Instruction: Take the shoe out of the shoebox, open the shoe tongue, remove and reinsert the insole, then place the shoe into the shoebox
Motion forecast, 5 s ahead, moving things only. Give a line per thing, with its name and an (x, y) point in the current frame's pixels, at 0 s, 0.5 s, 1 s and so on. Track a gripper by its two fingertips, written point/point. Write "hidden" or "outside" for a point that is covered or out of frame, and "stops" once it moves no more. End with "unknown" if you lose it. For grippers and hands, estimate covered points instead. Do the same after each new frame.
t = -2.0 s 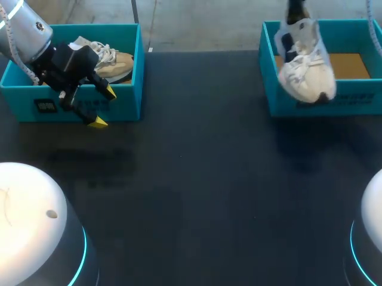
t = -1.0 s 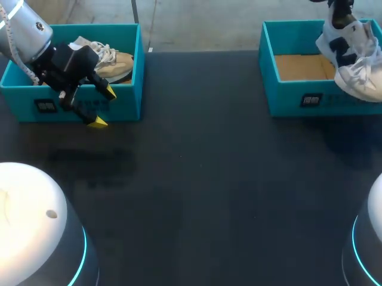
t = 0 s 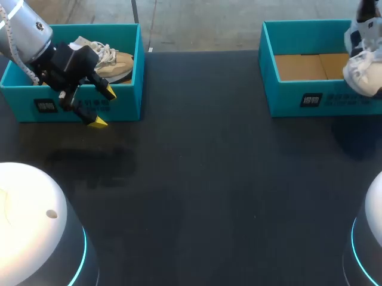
beige and white sneaker: (369, 59) (369, 49) (355, 42) (349, 41) (343, 41) (338, 46) (334, 53) (332, 55) (333, 58) (332, 63) (333, 69)
robot's right gripper: (368, 17)/(368, 14) outside outside outside outside outside outside outside (381, 59)/outside (380, 64)/outside (381, 70)/outside

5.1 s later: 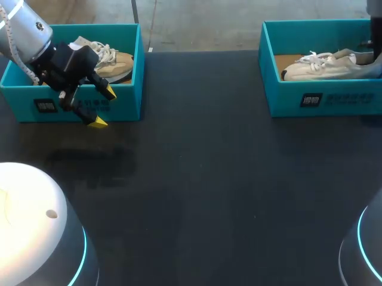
beige and white sneaker: (333, 70) (332, 74) (331, 80) (331, 82) stops
robot's left gripper: (113, 101)/(105, 125) (113, 101)/(105, 125) (113, 101)/(105, 125) (113, 101)/(105, 125) (113, 101)/(105, 125) (113, 101)/(105, 125) (113, 101)/(105, 125) (113, 101)/(105, 125) (113, 101)/(105, 125) (111, 101)/(103, 125) (95, 88)/(79, 113)
robot's right gripper: (381, 71)/outside (380, 76)/outside (378, 82)/outside (377, 87)/(381, 87) (372, 86)/outside (375, 70)/outside (370, 54)/outside (367, 57)/outside (372, 71)/outside (373, 74)/outside (373, 74)/outside

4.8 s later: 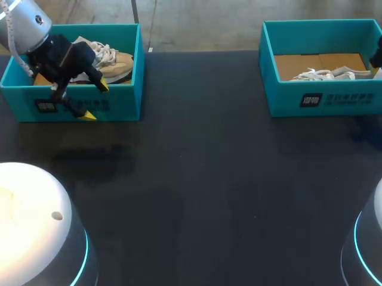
robot's left gripper: (105, 93)/(94, 119) (76, 67)/(53, 91) (76, 66)/(46, 81) (75, 64)/(43, 75) (67, 59)/(33, 65) (42, 50)/(9, 49) (17, 48)/outside (29, 41)/outside (47, 42)/(18, 40) (52, 40)/(24, 37) (52, 39)/(26, 36)

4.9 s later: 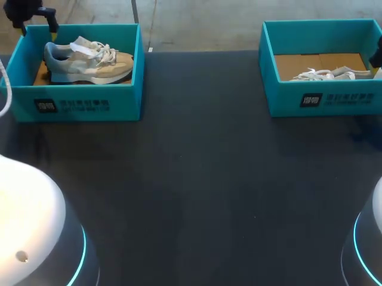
beige and white sneaker: (88, 63) (88, 63) (88, 63) (88, 63) (88, 63) (88, 63) (87, 62) (85, 59) (83, 46) (87, 29) (97, 20)
robot's left gripper: (52, 39)/(26, 35) (59, 42)/(34, 38) (52, 47)/(37, 44) (56, 49)/(39, 47) (56, 54)/(41, 53) (56, 60)/(42, 59) (55, 64)/(45, 64) (49, 64)/(45, 63) (44, 48)/(39, 48) (44, 30)/(39, 29) (56, 19)/(51, 18)

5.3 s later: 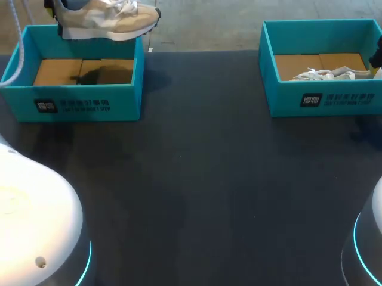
beige and white sneaker: (104, 17) (112, 23) (119, 38) (135, 59) (156, 81) (174, 104) (184, 120) (188, 137) (194, 156) (196, 172) (194, 178)
robot's left gripper: (59, 18)/(54, 17) (64, 24)/(58, 23) (68, 38)/(62, 37) (84, 66)/(78, 65) (102, 87)/(95, 86) (117, 105)/(111, 104) (129, 122)/(123, 122) (132, 137)/(126, 137) (142, 159)/(136, 159) (143, 173)/(137, 172) (142, 181)/(133, 180)

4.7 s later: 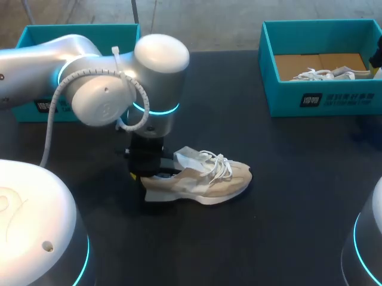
robot's left gripper: (142, 178)/(136, 177) (148, 180)/(130, 178) (154, 161)/(121, 164) (133, 140)/(102, 155) (111, 142)/(89, 166) (91, 151)/(75, 180) (89, 154)/(74, 184) (88, 150)/(75, 180) (85, 148)/(77, 176) (87, 148)/(78, 175) (93, 149)/(86, 175)

